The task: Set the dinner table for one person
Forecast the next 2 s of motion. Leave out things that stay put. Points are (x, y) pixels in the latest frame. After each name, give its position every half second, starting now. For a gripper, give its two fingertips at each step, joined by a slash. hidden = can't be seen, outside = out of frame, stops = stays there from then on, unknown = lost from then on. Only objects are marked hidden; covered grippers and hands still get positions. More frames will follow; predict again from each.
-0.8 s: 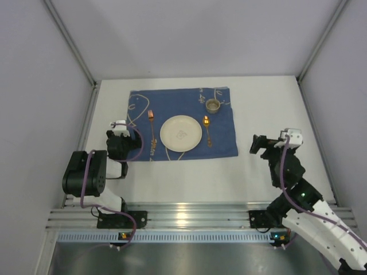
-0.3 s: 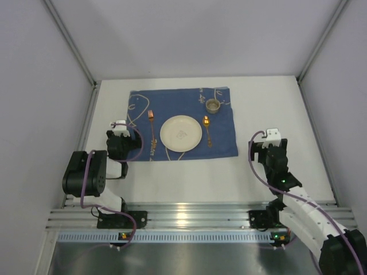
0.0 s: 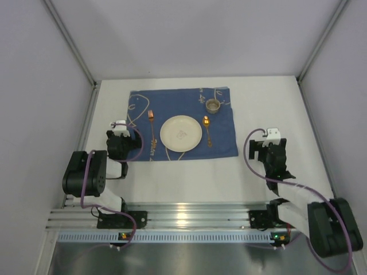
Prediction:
robot's right gripper: (253, 146)/(274, 145) (256, 132)/(276, 132) (256, 130)/(275, 129) stops

